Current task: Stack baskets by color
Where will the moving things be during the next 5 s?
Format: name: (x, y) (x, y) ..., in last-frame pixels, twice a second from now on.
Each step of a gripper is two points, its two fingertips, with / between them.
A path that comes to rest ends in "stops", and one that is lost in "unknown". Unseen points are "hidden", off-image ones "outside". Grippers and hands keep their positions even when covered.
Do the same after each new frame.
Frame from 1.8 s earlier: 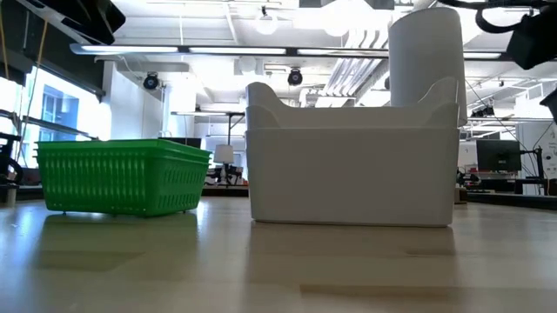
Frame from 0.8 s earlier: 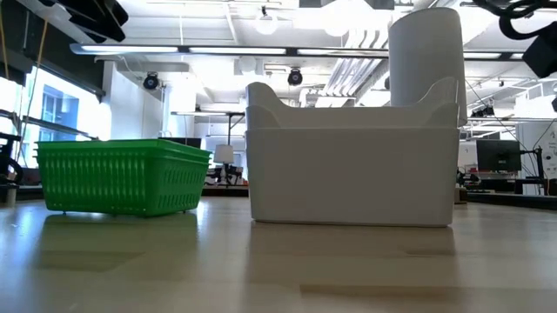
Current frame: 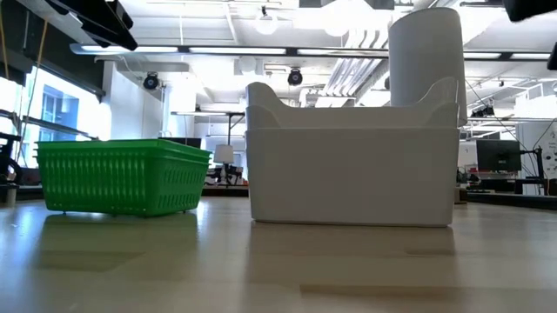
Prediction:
stack of black baskets: hidden hidden hidden hidden hidden (550, 184) (539, 185) (531, 185) stops
robot's left gripper: (135, 48)/(122, 34) (137, 48)/(124, 35) (137, 48)/(125, 35) (137, 48)/(125, 35) (137, 48)/(125, 35) (137, 48)/(125, 35) (137, 48)/(124, 35) (136, 48)/(123, 34) (121, 62)/(101, 47) (109, 90)/(83, 77) (129, 124)/(112, 124)
robot's right gripper: outside outside outside outside outside outside outside outside outside (475, 80)/(479, 95) (464, 68)/(467, 83)

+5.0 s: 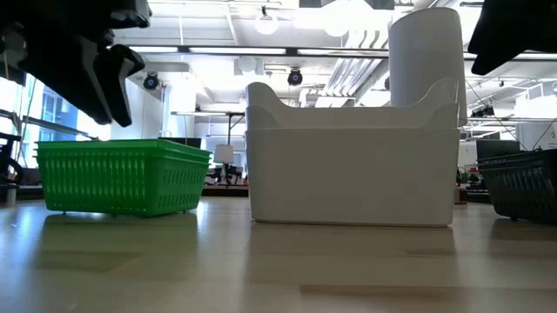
stack of green baskets: (123, 177) (116, 177) (105, 176) (100, 176) stops
robot's left gripper: (129, 124)/(112, 124) (111, 147)/(92, 148) (104, 162)/(85, 165) (110, 156)/(90, 159) (161, 50)/(142, 41) (137, 25)/(120, 8) (117, 36)/(96, 17) (108, 53)/(84, 35) (110, 62)/(84, 45) (114, 58)/(89, 41) (115, 62)/(90, 45)
robot's right gripper: (464, 68)/(467, 83) (464, 69)/(468, 84) (465, 70)/(468, 84) (458, 71)/(461, 84) (396, 72)/(397, 77) (408, 46)/(406, 53) (455, 7)/(442, 22) (477, 23)/(460, 35) (495, 42)/(475, 54) stops

